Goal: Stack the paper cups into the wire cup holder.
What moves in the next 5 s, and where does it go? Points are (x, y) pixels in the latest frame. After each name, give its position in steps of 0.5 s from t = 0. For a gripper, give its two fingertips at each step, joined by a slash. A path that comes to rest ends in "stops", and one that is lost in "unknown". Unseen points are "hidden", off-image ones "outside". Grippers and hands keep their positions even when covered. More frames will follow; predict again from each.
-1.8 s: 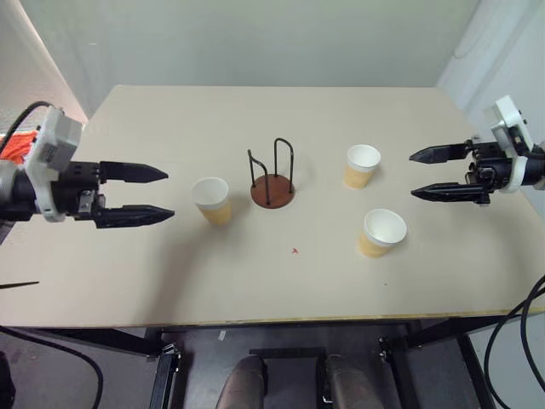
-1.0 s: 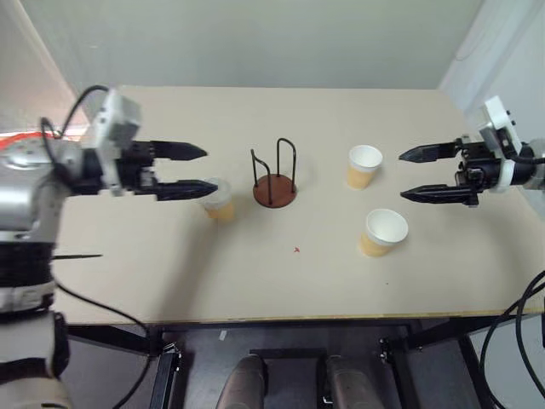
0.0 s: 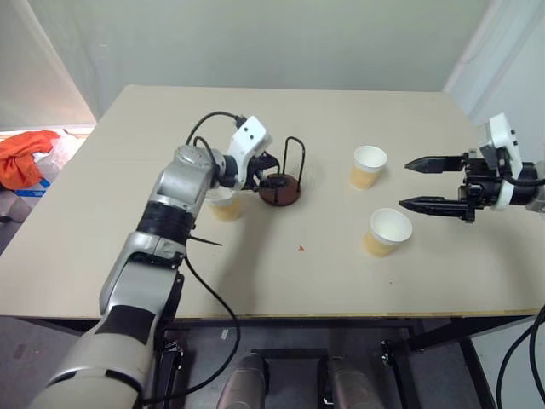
wire cup holder with wooden base: (281, 181) (287, 182) (302, 210) (310, 240) (309, 245) (307, 249) (307, 251) (301, 252) stops
tan and white paper cup: (389, 233) (389, 233) (389, 233) (389, 233) (389, 233) (389, 233) (385, 230) (350, 185) (320, 183) (311, 210) (306, 224)
tan and white paper cup: (223, 198) (223, 198) (223, 198) (223, 198) (223, 198) (223, 198) (221, 199) (214, 201) stops
left gripper: (278, 163)/(288, 181) (287, 170)/(289, 173) (296, 194)/(299, 199) (306, 228)/(307, 234) (279, 207)/(282, 233) (252, 186)/(257, 231) (240, 182)/(247, 233) (228, 179)/(236, 229) (220, 183)/(229, 233) (221, 179)/(234, 227) (225, 164)/(243, 208)
right gripper: (404, 166)/(399, 203) (411, 164)/(404, 199) (410, 161)/(404, 198) (390, 193)/(389, 232) (387, 210)/(388, 247) (384, 226)/(387, 262) (384, 232)/(384, 251) (363, 189)/(359, 202) (336, 190)/(334, 203) (333, 198)/(332, 209) (342, 177)/(338, 192)

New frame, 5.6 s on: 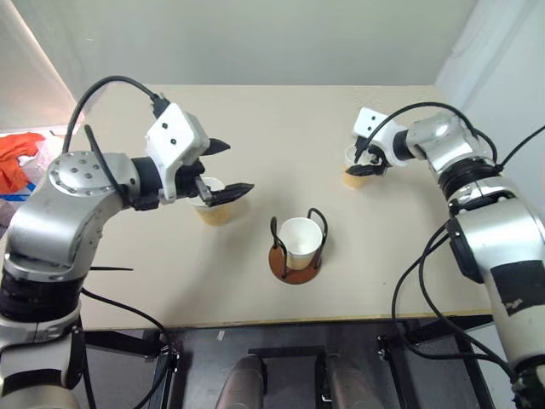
wire cup holder with wooden base: (298, 252) (298, 252) (295, 254) (295, 254) (295, 254) (295, 254) (298, 253) (298, 253) (302, 252) (307, 251) (311, 254)
tan and white paper cup: (301, 242) (301, 242) (299, 244) (296, 243) (295, 243) (296, 243) (301, 244) (301, 244) (305, 243) (309, 242) (314, 245)
tan and white paper cup: (360, 166) (360, 164) (334, 123) (317, 181) (308, 212) (296, 238) (301, 239) (301, 238) (305, 238) (309, 238) (315, 241)
tan and white paper cup: (210, 201) (210, 201) (207, 202) (206, 203) (206, 203) (206, 203) (206, 203) (208, 200) (257, 190) (307, 181) (316, 203)
left gripper: (230, 147)/(254, 186) (228, 146)/(252, 185) (222, 157)/(240, 201) (213, 187)/(222, 236) (211, 194)/(220, 244) (204, 188)/(213, 234) (210, 189)/(212, 226) (212, 213)/(215, 222) (252, 199)/(258, 214) (293, 185)/(300, 206) (305, 210)/(306, 226)
right gripper: (353, 153)/(346, 171) (355, 161)/(352, 170) (344, 123)/(340, 133) (333, 183)/(333, 192) (321, 211)/(328, 224) (302, 196)/(326, 233) (281, 144)/(280, 189) (295, 144)/(289, 190) (336, 184)/(328, 227) (377, 223)/(367, 263) (388, 228)/(373, 267)

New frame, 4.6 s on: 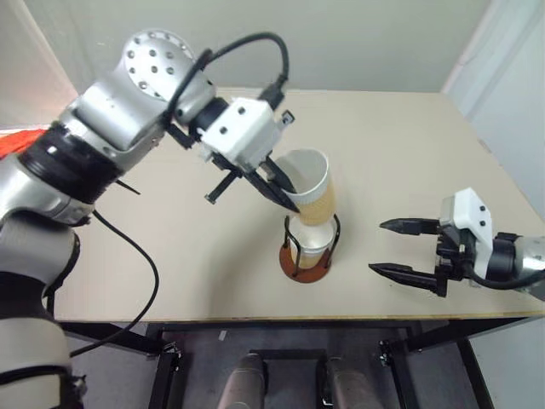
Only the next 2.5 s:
tan and white paper cup: (308, 187) (318, 207) (317, 236) (308, 239) (301, 234) (301, 234)
left gripper: (295, 193)/(300, 212) (307, 215)/(307, 229) (321, 204)/(301, 224) (207, 211)/(206, 236) (146, 224)/(157, 248) (157, 226)/(168, 248)
right gripper: (380, 225)/(369, 266) (390, 228)/(374, 267) (385, 222)/(369, 261) (361, 202)/(354, 238) (359, 187)/(359, 221) (363, 188)/(363, 222)

